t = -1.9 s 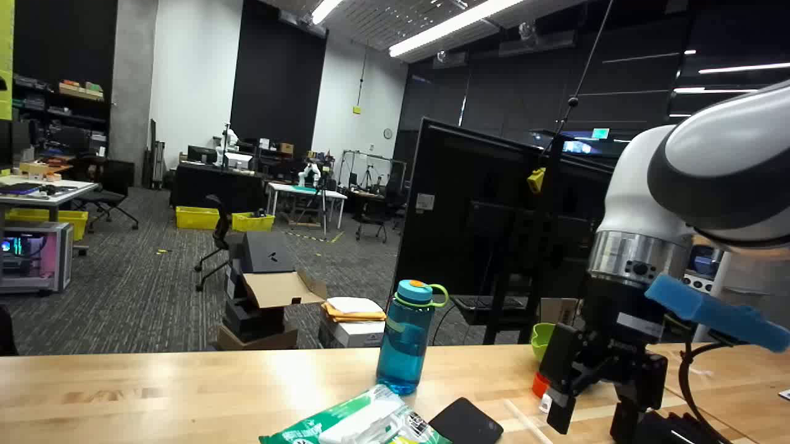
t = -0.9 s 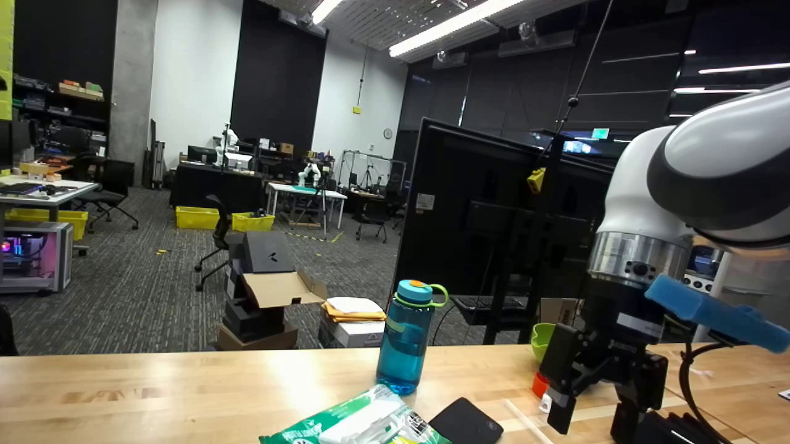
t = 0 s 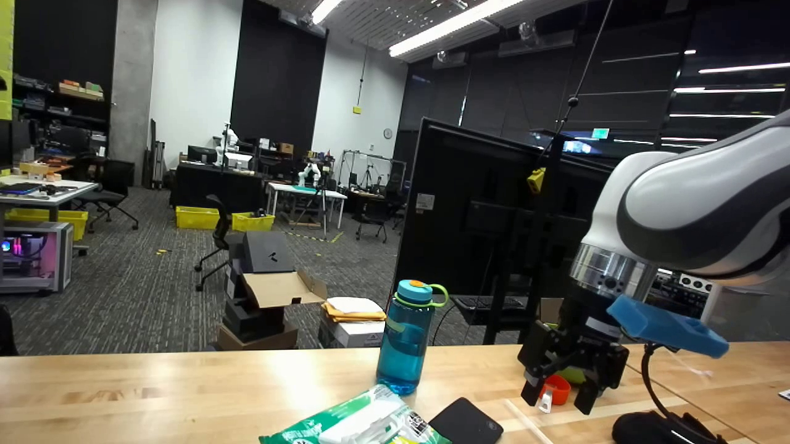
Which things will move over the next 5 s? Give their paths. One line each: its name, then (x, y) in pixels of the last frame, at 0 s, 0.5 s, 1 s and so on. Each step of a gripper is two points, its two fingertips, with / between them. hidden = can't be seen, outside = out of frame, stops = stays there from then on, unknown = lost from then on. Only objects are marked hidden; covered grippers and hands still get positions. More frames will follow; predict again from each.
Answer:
gripper: (578, 410)/(530, 403) (575, 407)/(530, 400) (566, 410)/(523, 405) (547, 420)/(505, 419) (532, 410)/(502, 418) (511, 407)/(489, 420) (502, 414)/(480, 429) (502, 413)/(480, 429) (501, 413)/(480, 429) (502, 416)/(482, 434) (498, 412)/(483, 437)

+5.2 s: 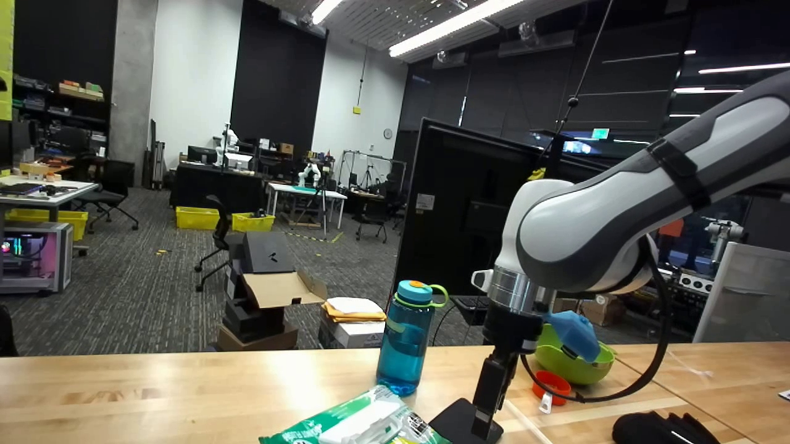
gripper: (494, 407)/(480, 434) (472, 393)/(458, 419) (421, 385)/(403, 408) (420, 384)/(402, 407) (418, 387)/(399, 409) (399, 399)/(377, 425) (386, 414)/(359, 443) (385, 415)/outside (388, 401)/(358, 431) (383, 398)/(353, 429) (386, 385)/(354, 417)

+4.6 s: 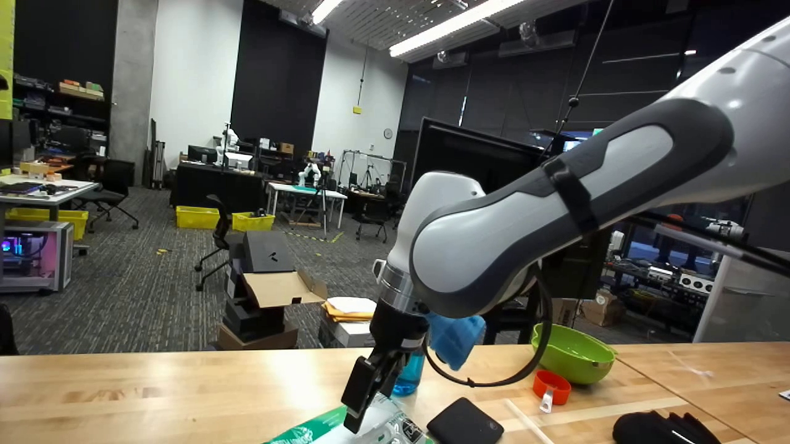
gripper: (382, 395)/(352, 427) (388, 387)/(356, 420) (397, 406)/(365, 439) (405, 414)/outside (408, 419)/outside (410, 419)/outside (414, 411)/outside (410, 400)/(384, 434) (403, 394)/(378, 428) (394, 381)/(369, 415) (386, 376)/(362, 410)

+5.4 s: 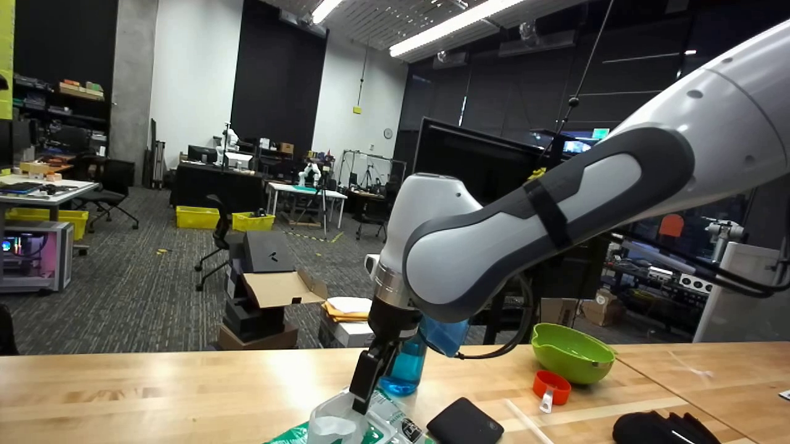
gripper: (383, 374)/(360, 408) (385, 362)/(364, 396) (380, 361)/(361, 395) (374, 359)/(356, 393) (365, 352)/(347, 386) (356, 353)/(336, 388) (348, 365)/(325, 399) (349, 360)/(327, 394) (348, 350)/(325, 384) (339, 364)/(312, 398) (342, 386)/(313, 419)

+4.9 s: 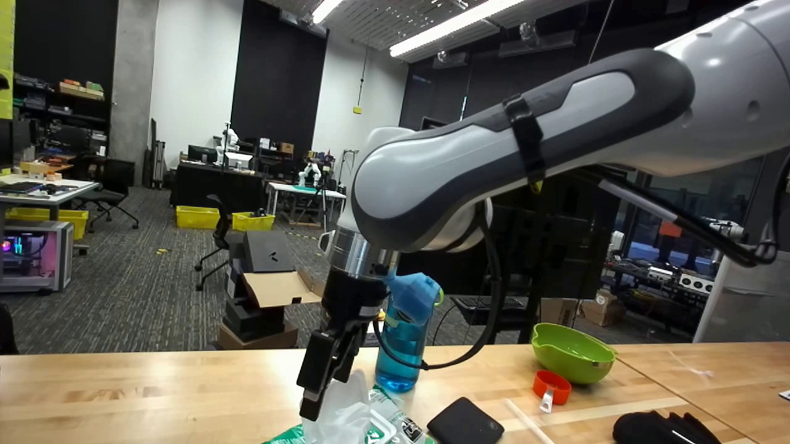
gripper: (339, 381)/(310, 415) (350, 392)/(323, 425) (352, 408)/outside (354, 421)/outside (355, 419)/outside (350, 432)/outside (345, 441)/(345, 441) (348, 433)/outside (354, 406)/(338, 439) (350, 400)/(332, 442) (343, 397)/(326, 438)

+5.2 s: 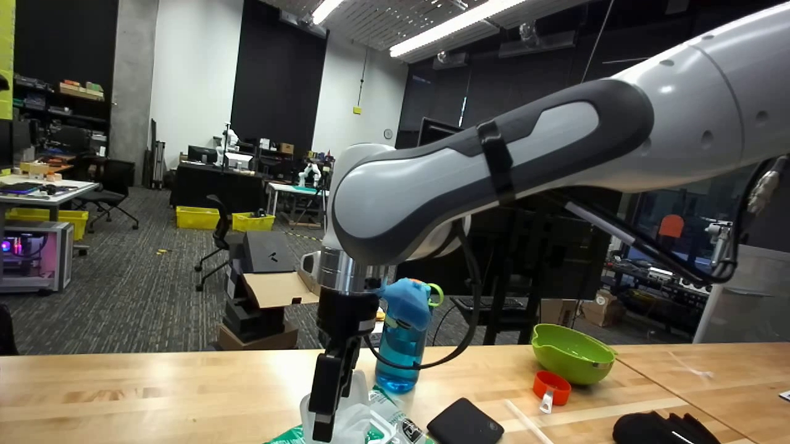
gripper: (341, 396)/(324, 436) (336, 397)/(319, 437) (334, 398)/(317, 437) (334, 398)/(317, 437) (330, 408)/outside (319, 421)/outside (318, 423)/outside (326, 423)/outside (342, 436)/outside outside outside

